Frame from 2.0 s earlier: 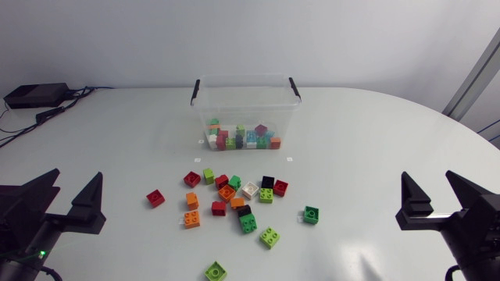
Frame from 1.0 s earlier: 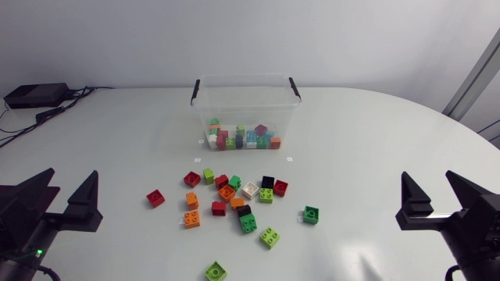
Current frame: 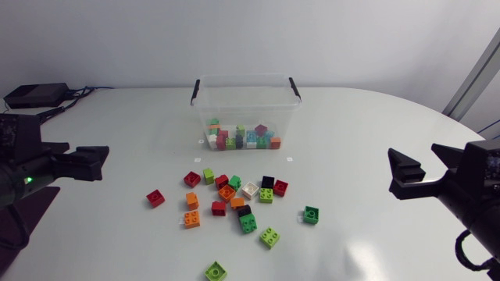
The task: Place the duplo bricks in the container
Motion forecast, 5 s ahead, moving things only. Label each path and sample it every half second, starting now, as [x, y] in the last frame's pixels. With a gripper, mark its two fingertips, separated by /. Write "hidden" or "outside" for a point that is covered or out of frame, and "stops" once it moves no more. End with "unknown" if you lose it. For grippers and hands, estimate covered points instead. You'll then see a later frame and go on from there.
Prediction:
red duplo brick: [155, 198] [155, 198] [155, 198] [155, 198] [155, 189] [154, 174] [157, 152] [172, 112] [208, 93] [220, 85] [225, 129]
green duplo brick: [311, 215] [311, 215] [311, 215] [311, 215] [311, 215] [311, 215] [311, 215] [312, 215] [311, 200] [302, 165] [291, 130]
robot's left gripper: [73, 149]/[114, 154] [108, 152]/[141, 164] [130, 170]/[151, 188] [145, 188]/[158, 208] [149, 196]/[157, 207] [149, 200]/[153, 207] [154, 161]/[158, 167] [171, 122]/[176, 127] [206, 101]/[212, 105] [217, 92]/[224, 94] [198, 76]/[220, 85]
robot's right gripper: [382, 154]/[428, 150] [363, 160]/[403, 155] [347, 177]/[383, 166] [331, 200]/[355, 176] [325, 211]/[344, 185] [311, 231]/[321, 201] [305, 231]/[312, 204] [308, 225]/[310, 212] [308, 209]/[311, 199] [299, 173]/[304, 164] [288, 130]/[294, 122]

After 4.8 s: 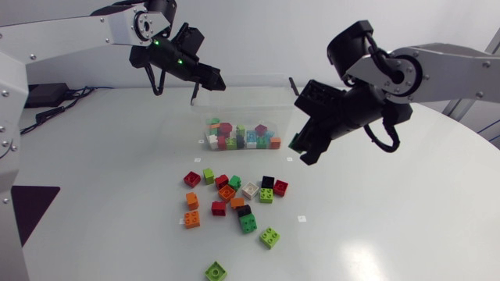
green duplo brick: [297, 144] [283, 109] [273, 84] [272, 86] [272, 111] [265, 128] stops
red duplo brick: [192, 180] [192, 180] [192, 180] [192, 180] [192, 180] [192, 180] [190, 181] [187, 178] [191, 146] [200, 110] [212, 89]
robot's left gripper: [208, 84]/[226, 91] [173, 75]/[195, 91] [164, 132]/[177, 156] [166, 153]/[175, 179] [175, 168]/[185, 191] [182, 166]/[198, 183] [187, 175]/[197, 183] [185, 182]/[191, 187] [188, 141]/[195, 147] [196, 109]/[204, 115] [208, 88]/[216, 93]
robot's right gripper: [293, 151]/[299, 142] [280, 112]/[287, 104] [271, 89]/[279, 83] [263, 77]/[271, 72] [256, 72]/[281, 59] [269, 75]/[298, 59] [277, 124]/[304, 104] [281, 168]/[300, 143] [281, 195]/[294, 170] [277, 204]/[287, 181] [278, 195]/[282, 186]

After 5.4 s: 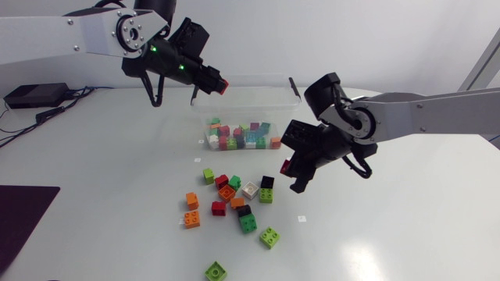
red duplo brick: [221, 87] [218, 119] [228, 125] stops
red duplo brick: [287, 168] [285, 133] [283, 95] [278, 74] [274, 69] hidden [271, 123] stops
orange duplo brick: [192, 201] [192, 201] [192, 201] [192, 201] [192, 201] [192, 201] [192, 201] [193, 199] [192, 190] [191, 165] [199, 128]
robot's left gripper: [217, 85]/[225, 90] [194, 80]/[217, 92] [171, 94]/[194, 118] [174, 142]/[188, 169] [179, 173]/[188, 203] [183, 185]/[189, 215] [188, 186]/[194, 215] [191, 197]/[194, 212] [194, 195]/[196, 204] [187, 165]/[190, 175] [198, 128]/[203, 138]
robot's right gripper: [286, 178]/[290, 168] [283, 142]/[289, 133] [280, 98]/[288, 90] [277, 79]/[286, 73] [270, 75]/[279, 70] [261, 80]/[284, 66] [268, 81]/[297, 63] [265, 165]/[288, 138] [270, 234]/[286, 204] [271, 253]/[285, 224] [264, 248]/[276, 226]

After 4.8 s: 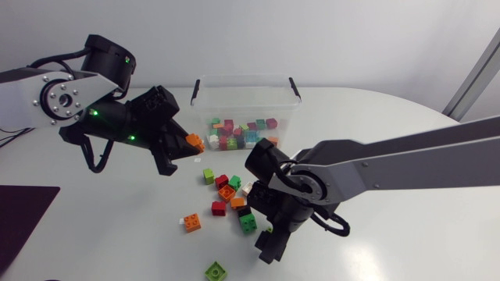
orange duplo brick: [195, 144] [205, 109] [212, 94] [215, 101] [222, 128] [223, 133] stops
lime green duplo brick: [270, 237] hidden [280, 204] [277, 154] [275, 108] [271, 90] [268, 99] [266, 122] [262, 120] stops
orange duplo brick: [192, 222] [192, 222] [192, 222] [192, 222] [192, 222] [192, 222] [192, 222] [192, 222] [193, 221] [191, 216] [187, 190]
robot's left gripper: [194, 146]/[198, 156] [205, 111]/[211, 119] [211, 96]/[218, 101] [205, 86]/[222, 95] [180, 99]/[200, 121] [180, 160]/[190, 190] [181, 192]/[186, 225] [189, 206]/[192, 240] [190, 217]/[193, 238] [191, 218]/[193, 229] [182, 196]/[185, 208]
robot's right gripper: [267, 251]/[281, 224] [269, 246]/[275, 234] [283, 220]/[290, 210] [275, 161]/[284, 153] [272, 111]/[282, 105] [267, 97]/[277, 92] [264, 91]/[274, 87] [260, 82]/[280, 74] [269, 86]/[298, 71] [283, 154]/[304, 130] [280, 189]/[295, 161]

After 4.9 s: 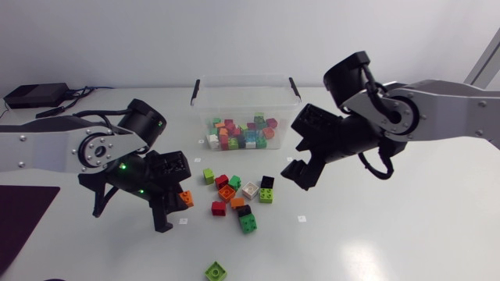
orange duplo brick: [184, 200] [195, 151] [206, 121] [217, 91] [223, 96] [231, 126] [233, 133] stops
black duplo brick: [268, 183] [268, 183] [268, 183] [268, 183] [267, 183] [273, 172] [281, 148] [281, 112] [275, 84] [270, 81] [269, 98]
lime green duplo brick: [209, 176] [209, 176] [209, 176] [209, 176] [209, 176] [209, 176] [209, 176] [209, 176] [209, 176] [209, 174] [204, 159]
robot's left gripper: [183, 200]/[185, 212] [192, 154]/[197, 165] [208, 105]/[214, 113] [215, 91]/[222, 97] [221, 86]/[231, 93] [196, 78]/[218, 94] [182, 142]/[194, 167] [195, 163]/[205, 188] [202, 166]/[212, 190] [210, 176]/[214, 186] [206, 164]/[210, 172]
robot's right gripper: [281, 180]/[297, 153] [273, 193]/[285, 167] [267, 192]/[278, 167] [267, 191]/[277, 166] [266, 194]/[274, 175] [271, 185]/[274, 177] [282, 157]/[287, 149] [278, 123]/[284, 115] [272, 88]/[279, 81] [266, 89]/[274, 84] [258, 90]/[274, 81]

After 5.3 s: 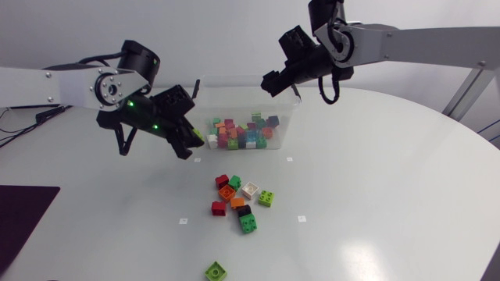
lime green duplo brick: [196, 137] hidden hidden hidden [234, 136] stops
lime green duplo brick: [266, 198] [266, 198] [266, 198] [266, 198] [266, 198] hidden [274, 188] [291, 154] [307, 125] [294, 102] [284, 84]
lime green duplo brick: [216, 272] [216, 272] [216, 272] [216, 272] [216, 272] [216, 272] [216, 272] [216, 272] hidden hidden [205, 211]
robot's left gripper: [198, 138]/[203, 147] [205, 88]/[212, 94] [219, 80]/[226, 85] [217, 74]/[234, 84] [190, 91]/[212, 110] [183, 185]/[192, 218] [205, 231]/[193, 276] [217, 256]/outside [220, 268]/outside [208, 251]/[202, 264] [205, 201]/[204, 214]
robot's right gripper: [260, 90]/[281, 78] [276, 122]/[297, 104] [266, 177]/[281, 153] [263, 210]/[275, 185] [262, 211]/[272, 188] [263, 208]/[268, 198] [270, 198]/[274, 189] [287, 163]/[293, 154] [301, 134]/[307, 126] [293, 93]/[301, 86] [274, 92]/[282, 87]

